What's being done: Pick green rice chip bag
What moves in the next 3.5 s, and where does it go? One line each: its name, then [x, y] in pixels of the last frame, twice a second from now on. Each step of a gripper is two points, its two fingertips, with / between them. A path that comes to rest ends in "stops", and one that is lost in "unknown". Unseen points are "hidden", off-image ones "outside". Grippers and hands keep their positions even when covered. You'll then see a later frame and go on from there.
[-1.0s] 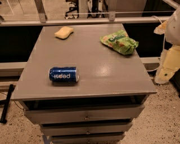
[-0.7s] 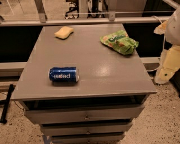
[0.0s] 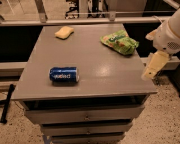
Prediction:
green rice chip bag: [120, 42] [120, 42] [120, 42] [119, 42] [115, 41] [110, 40] [109, 34] [110, 28]
robot gripper: [144, 78]/[146, 37] [134, 69]/[137, 35] [124, 61]/[128, 32] [117, 53]/[121, 31] [115, 49]/[118, 32] [112, 43]/[115, 31] [112, 35]/[114, 25] [113, 28]/[114, 19]

